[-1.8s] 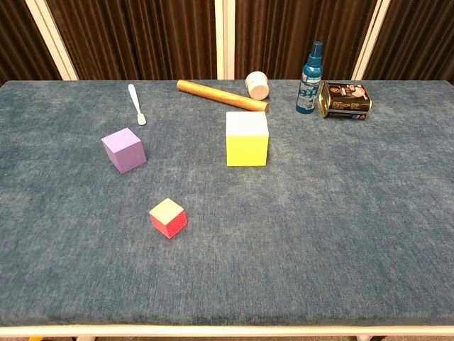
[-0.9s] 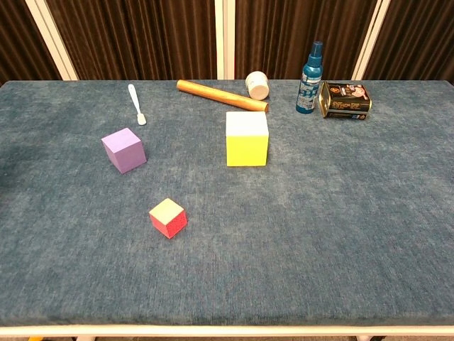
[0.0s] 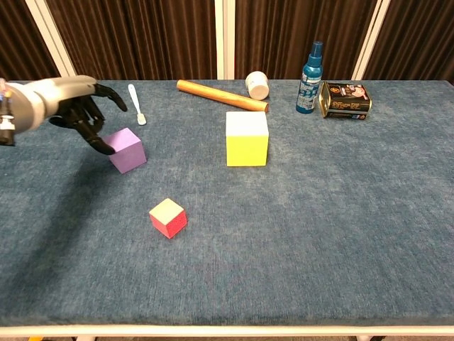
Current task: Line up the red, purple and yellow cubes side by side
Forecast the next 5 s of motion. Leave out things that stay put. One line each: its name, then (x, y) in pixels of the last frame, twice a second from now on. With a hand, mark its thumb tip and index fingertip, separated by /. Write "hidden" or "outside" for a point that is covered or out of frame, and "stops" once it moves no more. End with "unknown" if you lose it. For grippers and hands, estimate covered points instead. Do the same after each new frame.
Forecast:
purple cube: (124, 150) (124, 150) (123, 149) (127, 147) (152, 142) (185, 137) (198, 140) (204, 144) (204, 144) (210, 145) (219, 146)
five-fingered robot hand: (113, 152)/(126, 110) (129, 160)/(140, 117) (118, 160)/(127, 124) (117, 159)/(123, 127) (141, 154)/(149, 121) (172, 148)/(184, 116) (185, 149)/(199, 120) (188, 150)/(207, 115) (182, 144)/(210, 96) (192, 144)/(217, 97) (199, 144)/(226, 95)

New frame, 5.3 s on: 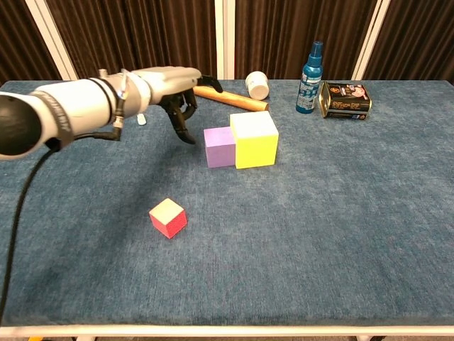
red cube: (168, 217) (168, 217) (168, 217) (168, 218) (167, 199) (170, 161) (178, 151) (180, 152) (181, 153) (181, 153) (185, 153)
five-fingered robot hand: (194, 142)/(221, 92) (156, 171)/(189, 126) (144, 219)/(178, 185) (162, 230)/(187, 204) (164, 210)/(180, 188) (170, 170)/(180, 149) (179, 158)/(188, 139) (182, 159)/(190, 141) (172, 155)/(186, 123) (158, 149)/(178, 101) (171, 155)/(190, 107)

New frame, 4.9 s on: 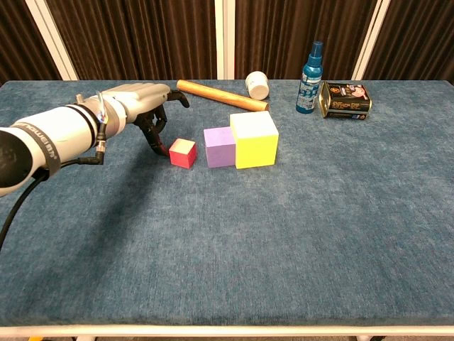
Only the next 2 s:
red cube: (183, 153) (192, 152) (194, 152) (203, 151) (203, 151)
five-fingered robot hand: (169, 154)/(187, 107) (180, 156)/(199, 108) (181, 155)/(201, 107) (183, 151)/(202, 102) (154, 134)/(170, 79)

